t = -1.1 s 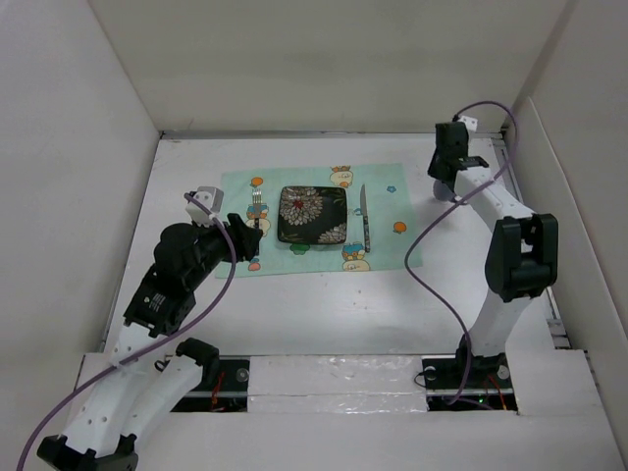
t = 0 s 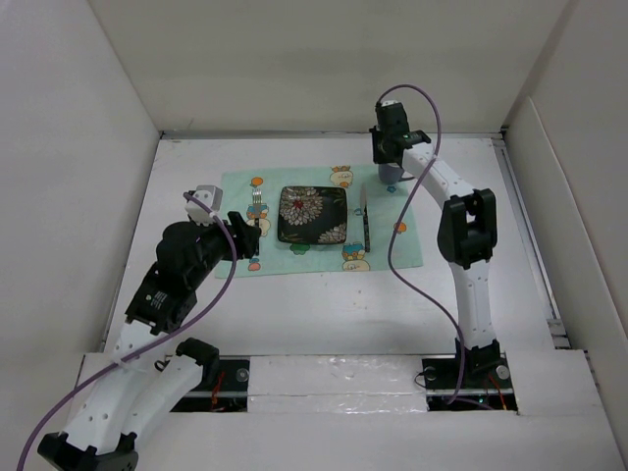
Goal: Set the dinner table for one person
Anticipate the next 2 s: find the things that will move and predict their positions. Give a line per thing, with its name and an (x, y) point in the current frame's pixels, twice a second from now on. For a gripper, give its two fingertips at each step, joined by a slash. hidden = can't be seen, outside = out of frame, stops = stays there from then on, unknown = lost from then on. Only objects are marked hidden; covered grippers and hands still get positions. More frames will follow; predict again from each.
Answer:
robot's left gripper: (238, 227)/(259, 228) (236, 226)/(258, 228) (231, 226)/(256, 226) (211, 224)/(237, 220) (144, 219)/(174, 213)
robot's right gripper: (382, 157)/(382, 157) (377, 160)/(377, 160) (367, 162)/(385, 159) (366, 141)/(402, 138) (479, 146)/(515, 149)

